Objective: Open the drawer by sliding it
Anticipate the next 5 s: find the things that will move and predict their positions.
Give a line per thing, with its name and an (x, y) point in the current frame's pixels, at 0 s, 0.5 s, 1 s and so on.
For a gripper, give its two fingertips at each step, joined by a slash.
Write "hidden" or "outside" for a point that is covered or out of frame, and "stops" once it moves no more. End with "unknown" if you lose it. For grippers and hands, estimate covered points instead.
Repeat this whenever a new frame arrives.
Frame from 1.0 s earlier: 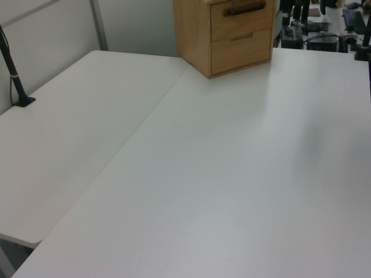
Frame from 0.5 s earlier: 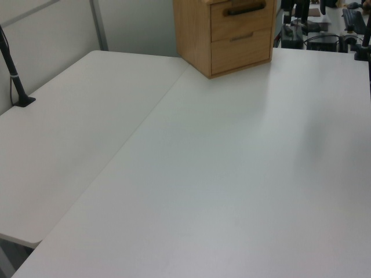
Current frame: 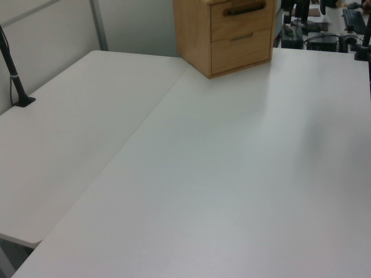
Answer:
wooden drawer with black handle: (242, 18) (242, 18) (242, 18) (242, 18) (242, 18) (242, 18) (242, 18) (243, 18) (246, 20) (255, 24) (263, 27)
gripper: (298, 17)/(288, 23) (295, 17)/(289, 24) (290, 10)/(294, 19) outside/(273, 11) outside/(253, 16) (245, 3)/(249, 17) (243, 10)/(247, 22) (243, 10)/(244, 14) (248, 11)/(249, 15) (263, 18)/(264, 22) (281, 26)/(283, 29)

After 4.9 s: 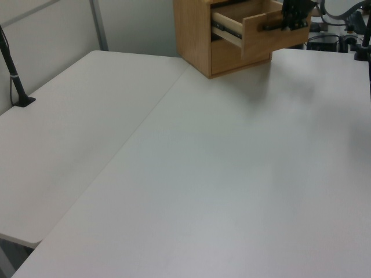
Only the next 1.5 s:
gripper: (279, 25)/(281, 29) (289, 21)/(295, 30) (295, 24)/(299, 36) (284, 47)/(275, 58)

